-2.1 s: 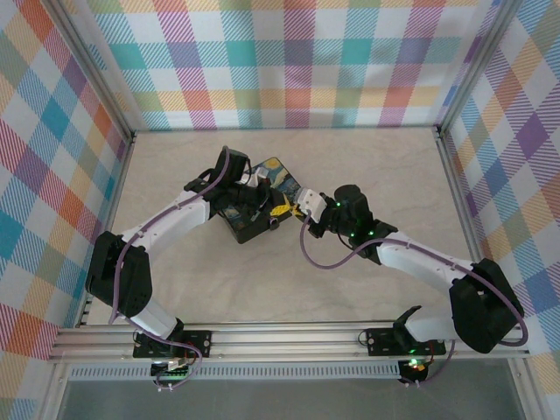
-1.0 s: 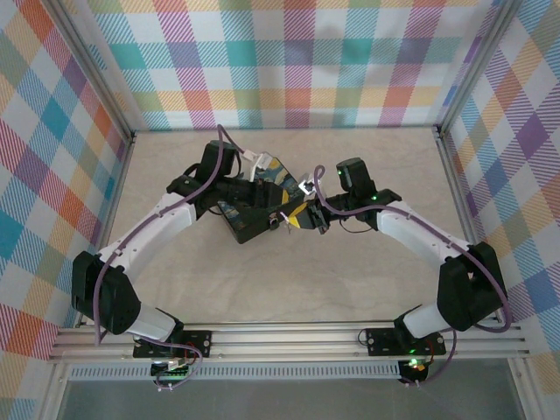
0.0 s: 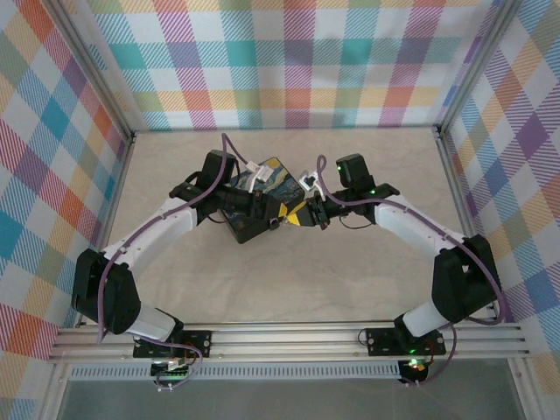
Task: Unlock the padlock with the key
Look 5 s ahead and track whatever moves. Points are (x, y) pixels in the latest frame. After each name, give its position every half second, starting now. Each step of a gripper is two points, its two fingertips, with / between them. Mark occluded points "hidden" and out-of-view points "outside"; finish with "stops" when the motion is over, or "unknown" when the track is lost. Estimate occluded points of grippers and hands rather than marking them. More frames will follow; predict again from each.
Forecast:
small silver keys on a ring: (284, 221) (284, 221) (286, 220) (290, 215) (293, 209) (290, 206) (289, 205) (288, 205) (288, 207) (310, 211) (327, 217)
robot's left gripper: (283, 211)/(286, 211) (285, 212)/(285, 212) (283, 210)/(283, 210) (287, 198)/(287, 198) (287, 197)/(287, 197) (287, 197)/(287, 197) (287, 194)/(287, 194) (284, 192)/(284, 192) (268, 196)/(282, 191) (263, 225)/(286, 219) (264, 232)/(286, 224)
robot's right gripper: (289, 219)/(289, 219) (289, 219)/(289, 219) (296, 214)/(298, 211) (294, 201)/(298, 201) (292, 200)/(295, 200) (292, 202)/(295, 202) (290, 203)/(292, 203) (289, 201)/(289, 201) (291, 207)/(291, 207) (316, 209)/(316, 209) (333, 218)/(333, 218)

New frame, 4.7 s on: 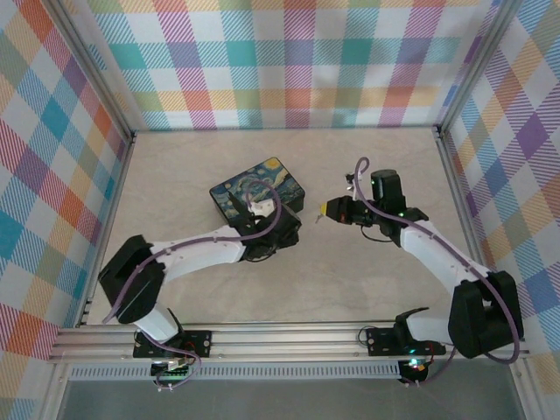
black tin box with Starry Night lid: (257, 199) (257, 199) (257, 199) (257, 198) (256, 196) (269, 197) (271, 199) (274, 202) (275, 199) (284, 219) (290, 232)
small metal padlock: hidden hidden hidden hidden hidden (279, 217) (277, 211) (279, 207) (283, 198) (298, 235) (306, 258)
small silver keys on a ring: (319, 213) (333, 220) (331, 221) (329, 224) (320, 235) (305, 242) (299, 234) (297, 227) (296, 222) (317, 216) (336, 217)
robot's left gripper: (264, 236)/(288, 230) (266, 229)/(286, 221) (269, 228)/(284, 221) (269, 226)/(276, 223) (265, 226)/(272, 224) (276, 217)/(283, 215) (277, 211)/(283, 208) (279, 209)/(284, 205) (277, 202)/(277, 202) (262, 197)/(264, 195) (276, 250)/(300, 245)
robot's right gripper: (323, 209)/(323, 209) (334, 218)/(334, 218) (335, 219)/(335, 219) (334, 221)/(334, 221) (326, 234)/(326, 234) (305, 241)/(305, 241) (301, 235)/(301, 235) (301, 229)/(301, 229) (299, 224)/(299, 224) (301, 219)/(301, 219) (342, 215)/(342, 215)

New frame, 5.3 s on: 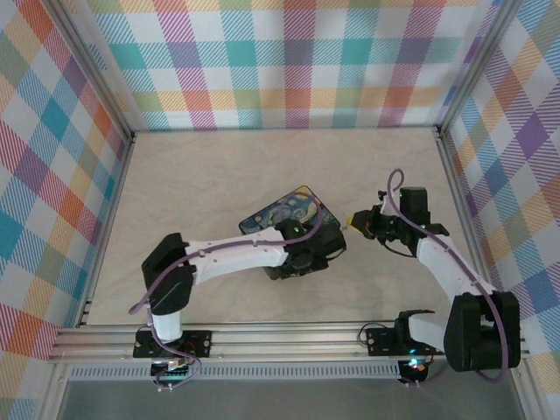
black tin box with Starry Night lid: (290, 232) (290, 232) (289, 231) (287, 227) (282, 220) (278, 216) (274, 212) (268, 205) (261, 191) (259, 186) (259, 186)
small metal padlock: hidden hidden hidden hidden hidden hidden hidden (270, 210) (260, 190) (257, 177) (259, 173)
small silver keys on a ring: (346, 224) (350, 227) (355, 230) (355, 229) (353, 227) (348, 230) (343, 233) (338, 235) (336, 234) (326, 233) (311, 231)
robot's left gripper: (291, 268)/(315, 262) (297, 270)/(316, 262) (305, 261)/(318, 254) (301, 256)/(308, 253) (282, 249)/(291, 248) (274, 233)/(283, 232) (275, 227)/(283, 225) (267, 214)/(274, 212) (254, 199)/(272, 192) (247, 186)/(264, 178) (235, 160)/(252, 151)
robot's right gripper: (348, 222)/(348, 222) (356, 228)/(356, 228) (356, 229)/(356, 229) (356, 229)/(356, 229) (355, 226)/(355, 226) (352, 228)/(352, 228) (346, 231)/(346, 231) (342, 234)/(342, 234) (339, 233)/(339, 233) (332, 233)/(332, 233) (311, 228)/(311, 228)

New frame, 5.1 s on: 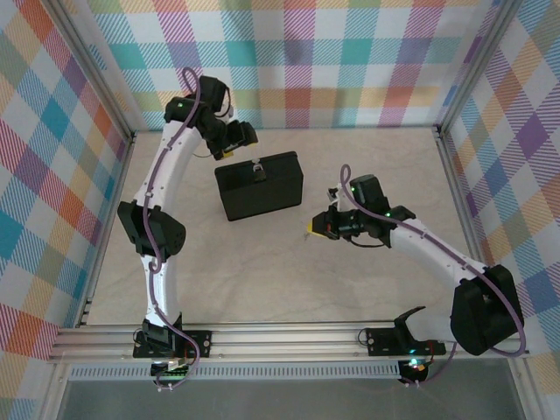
black tin box with Starry Night lid: (259, 186) (259, 186) (259, 200) (259, 205) (260, 207) (260, 207) (260, 207) (260, 207) (260, 207) (262, 211) (263, 213)
small metal padlock: (259, 173) (259, 173) (262, 187) (263, 191) (263, 192) (263, 192) (263, 192) (263, 192) (265, 191) (268, 194) (269, 195)
small silver keys on a ring: (308, 231) (303, 233) (301, 232) (304, 228) (307, 224) (304, 222) (301, 216) (297, 212) (292, 209) (288, 205) (285, 206)
robot's left gripper: (232, 153)/(252, 144) (249, 154)/(268, 152) (248, 178)/(266, 175) (258, 191)/(277, 191) (248, 170)/(267, 175) (262, 173)/(265, 197) (271, 178)/(267, 200) (270, 184)/(265, 203) (270, 190)/(267, 199) (273, 195)/(270, 203) (274, 196)/(271, 203)
robot's right gripper: (309, 229)/(309, 229) (304, 231)/(304, 231) (304, 232)/(304, 232) (308, 228)/(308, 228) (311, 222)/(311, 222) (309, 220)/(309, 220) (305, 214)/(305, 214) (301, 209)/(301, 209) (297, 209)/(297, 209) (292, 202)/(292, 202) (290, 205)/(290, 205)

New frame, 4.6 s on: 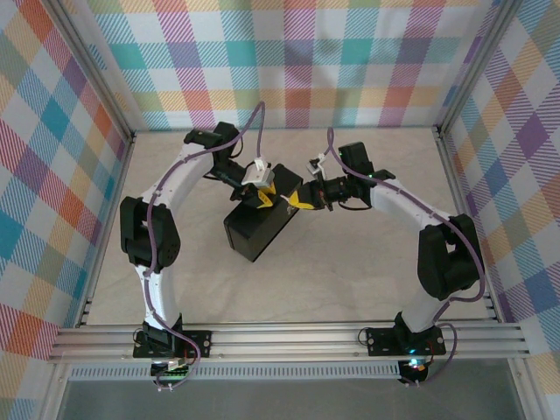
robot's right gripper: (291, 202)/(291, 202) (289, 206)/(289, 206) (287, 208)/(287, 208) (286, 206)/(286, 206) (287, 206)/(287, 206) (288, 207)/(288, 207) (287, 207)/(287, 207) (286, 206)/(286, 206) (284, 206)/(284, 206) (278, 203)/(278, 203) (293, 193)/(295, 197)

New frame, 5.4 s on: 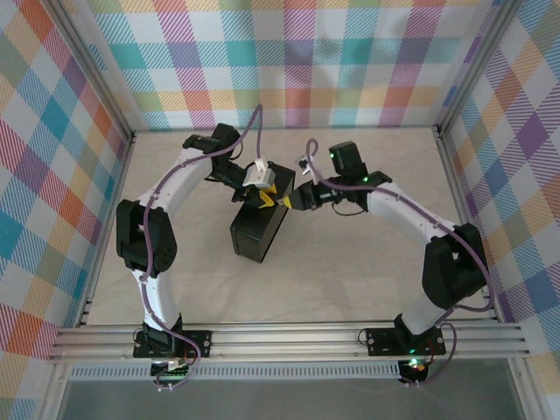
small metal padlock: (270, 196) (270, 196) (271, 196) (271, 197) (271, 198) (270, 200) (271, 198) (267, 198) (259, 199) (259, 195) (262, 187)
small silver keys on a ring: (281, 203) (281, 204) (281, 204) (281, 203) (280, 204) (279, 207) (281, 206) (270, 201) (250, 195) (251, 191) (254, 184)
robot's left gripper: (275, 196)/(273, 203) (275, 195)/(273, 203) (275, 195)/(273, 203) (276, 195)/(273, 202) (275, 197)/(273, 204) (275, 198)/(273, 206) (274, 188)/(270, 208) (262, 167)/(264, 188) (246, 163)/(256, 181) (236, 165)/(250, 174) (240, 202)/(252, 207)
robot's right gripper: (286, 201)/(290, 199) (282, 206)/(286, 197) (281, 204)/(285, 196) (282, 203)/(283, 200) (282, 205)/(282, 204) (281, 209)/(281, 209) (283, 205)/(286, 204) (281, 196)/(287, 193) (268, 200)/(276, 194) (273, 195)/(273, 195) (276, 190)/(277, 190)

